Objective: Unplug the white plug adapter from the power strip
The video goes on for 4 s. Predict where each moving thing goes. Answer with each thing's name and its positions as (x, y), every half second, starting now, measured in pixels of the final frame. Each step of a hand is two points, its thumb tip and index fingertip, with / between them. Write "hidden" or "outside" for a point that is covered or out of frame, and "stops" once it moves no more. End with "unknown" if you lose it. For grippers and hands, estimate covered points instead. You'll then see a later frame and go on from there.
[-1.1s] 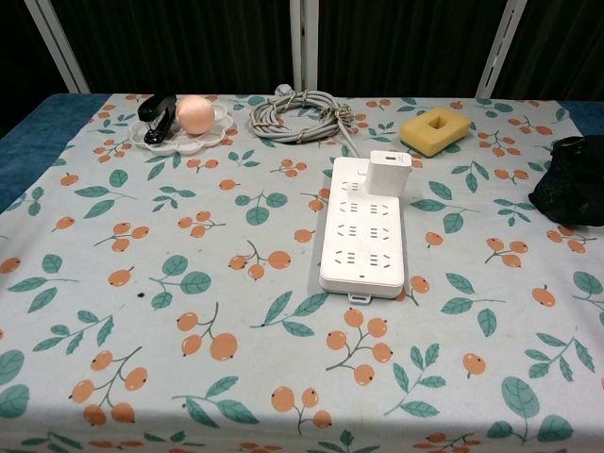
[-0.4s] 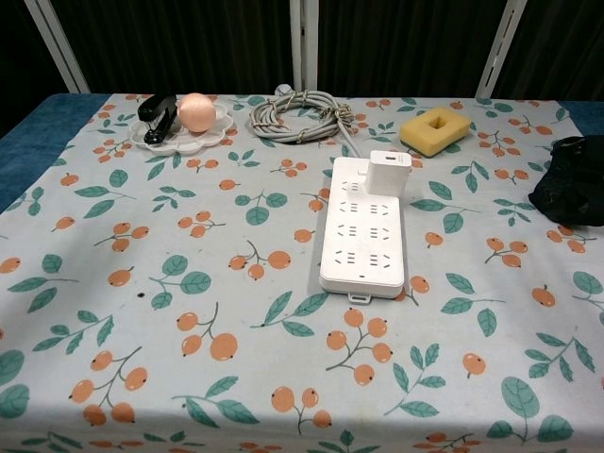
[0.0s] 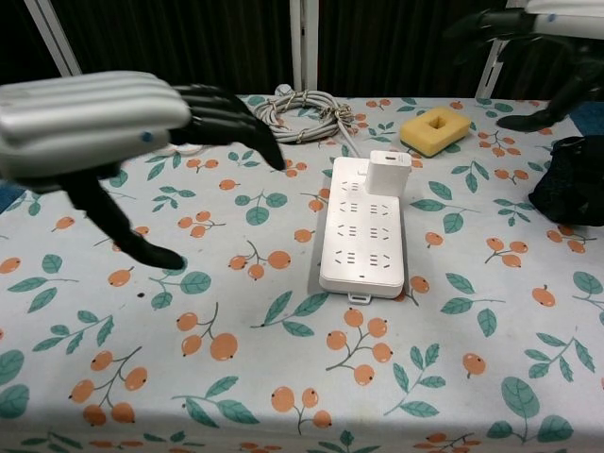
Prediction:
white plug adapter: (388, 174) (388, 174) (388, 174) (389, 174) (395, 171) (404, 166) (423, 160) (466, 188) (479, 219)
left robot hand: (181, 263)/(281, 167) (286, 307)/(384, 236) (295, 336)/(381, 268) (302, 339)/(383, 270) (306, 340)/(383, 270) (303, 334)/(379, 263) (297, 313)/(374, 237) (236, 241)/(304, 155) outside
right robot hand: (498, 123)/(446, 34) (410, 162)/(362, 96) (395, 187)/(346, 126) (387, 188)/(364, 170) (388, 183)/(371, 176) (396, 176)/(378, 169) (415, 168)/(397, 163) (461, 177)/(425, 145) outside

